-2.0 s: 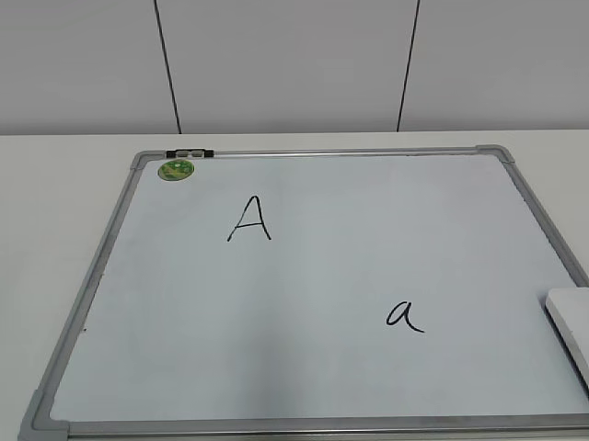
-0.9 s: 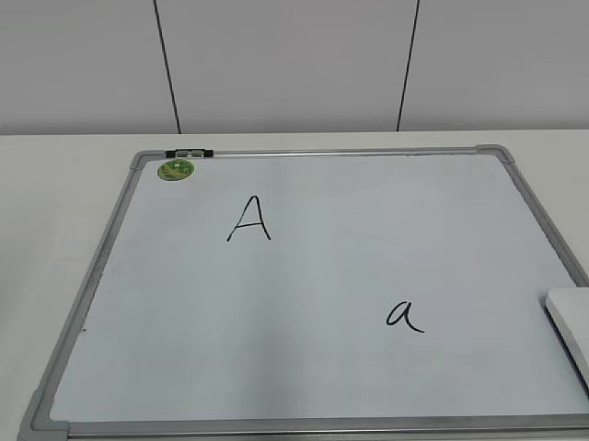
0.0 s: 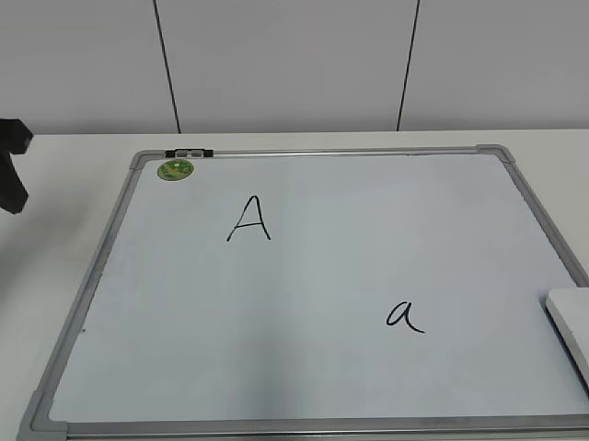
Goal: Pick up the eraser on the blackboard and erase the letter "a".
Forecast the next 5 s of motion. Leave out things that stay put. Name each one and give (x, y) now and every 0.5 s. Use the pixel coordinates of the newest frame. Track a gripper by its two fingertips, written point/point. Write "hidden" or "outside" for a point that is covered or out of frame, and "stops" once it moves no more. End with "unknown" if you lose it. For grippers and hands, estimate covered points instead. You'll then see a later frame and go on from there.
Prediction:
robot's left gripper: outside/(22, 200) (48, 218)/(70, 217) (72, 211)/(92, 211) (78, 244)/(98, 243) (84, 253)/(104, 252) (90, 252)/(102, 252) (96, 254)/(98, 254) stops

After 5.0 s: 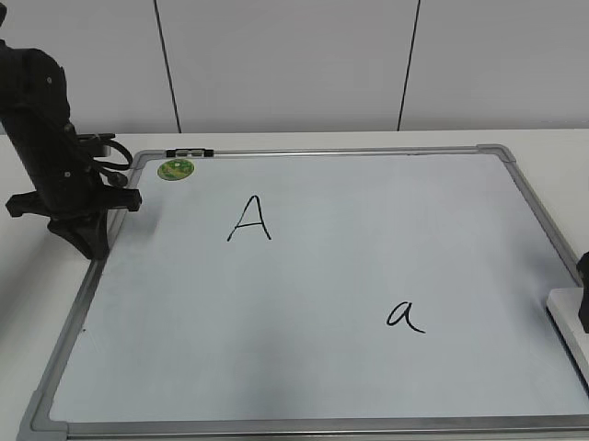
white whiteboard eraser: (586, 345) (586, 345) (586, 345) (586, 345) (586, 346) (581, 339) (549, 310) (487, 302) (452, 307) (429, 314) (406, 321)
robot's right gripper: outside (575, 337)/outside (568, 329)/outside (562, 345)/outside (568, 348)/outside (559, 346)/outside (526, 305)/(575, 310) (452, 297)/(496, 289) (418, 311)/(460, 301) (397, 318)/(437, 305) (370, 324)/(410, 311)

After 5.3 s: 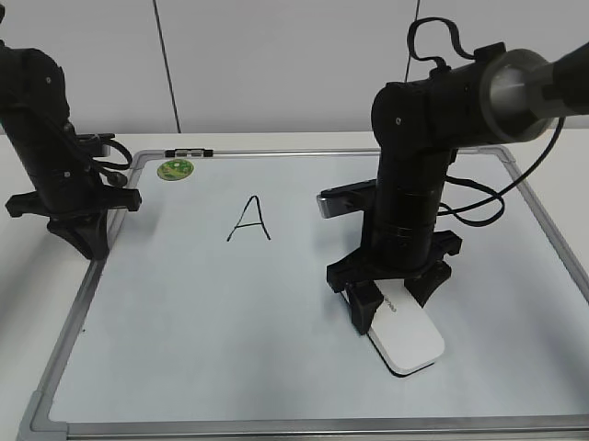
white whiteboard eraser: (393, 325) (421, 294) (465, 252) (524, 234) (533, 235) (542, 236) stops
robot's left gripper: (98, 254)/(102, 254) (100, 253)/(104, 253) (100, 253)/(104, 253) (100, 253)/(104, 253) (100, 253)/(104, 253) (100, 253)/(104, 253) (100, 253)/(104, 253) (100, 253)/(104, 253) (80, 250)/(102, 249) (11, 190)/(70, 194) outside/(11, 107)
robot's right gripper: (358, 331)/(398, 315) (394, 304)/(434, 289) (425, 257)/(465, 245) (496, 232)/(539, 234) (505, 239)/(547, 239) (515, 236)/(557, 234) (516, 236)/(557, 234) (511, 231)/(562, 228) (513, 171)/(567, 169) (518, 126)/(569, 130) (514, 57)/(565, 67)

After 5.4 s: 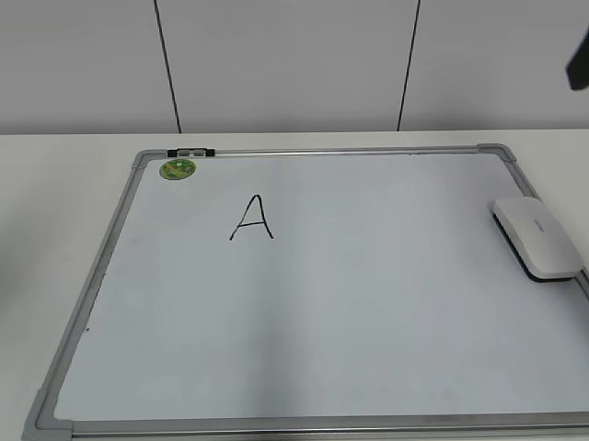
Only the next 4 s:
robot's right gripper: (572, 74)/outside outside outside outside outside outside outside outside outside

